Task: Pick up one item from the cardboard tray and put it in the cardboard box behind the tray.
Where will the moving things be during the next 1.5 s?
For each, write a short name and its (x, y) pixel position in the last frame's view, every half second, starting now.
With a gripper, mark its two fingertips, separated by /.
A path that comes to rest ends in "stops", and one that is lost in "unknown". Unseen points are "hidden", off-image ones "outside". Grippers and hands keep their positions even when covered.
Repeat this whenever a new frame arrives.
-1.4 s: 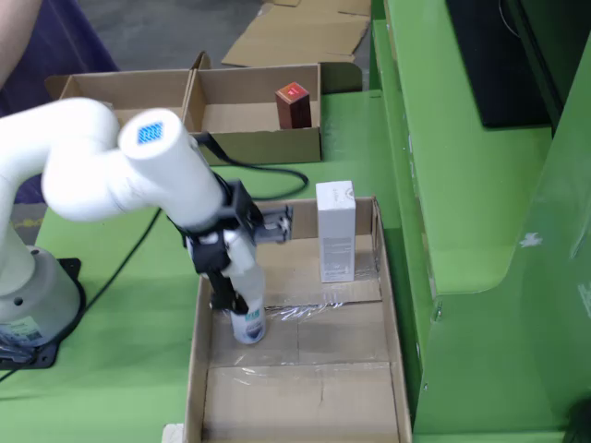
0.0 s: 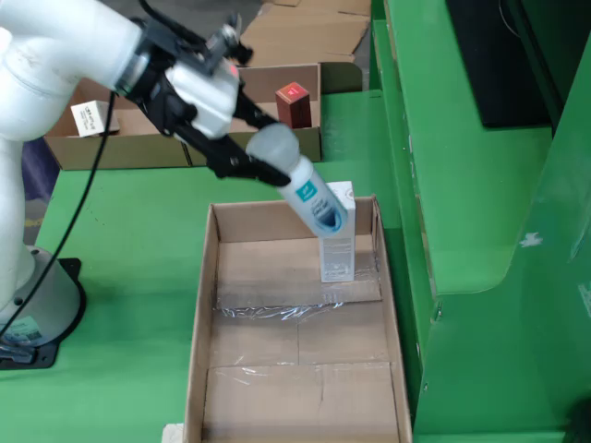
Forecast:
white bottle with teal label: (297, 180) (288, 114) (263, 53) (233, 42)
robot's right gripper: (289, 150)/(287, 182) (290, 64)/(288, 94) (272, 24)/(276, 55) (233, 4)/(246, 31)

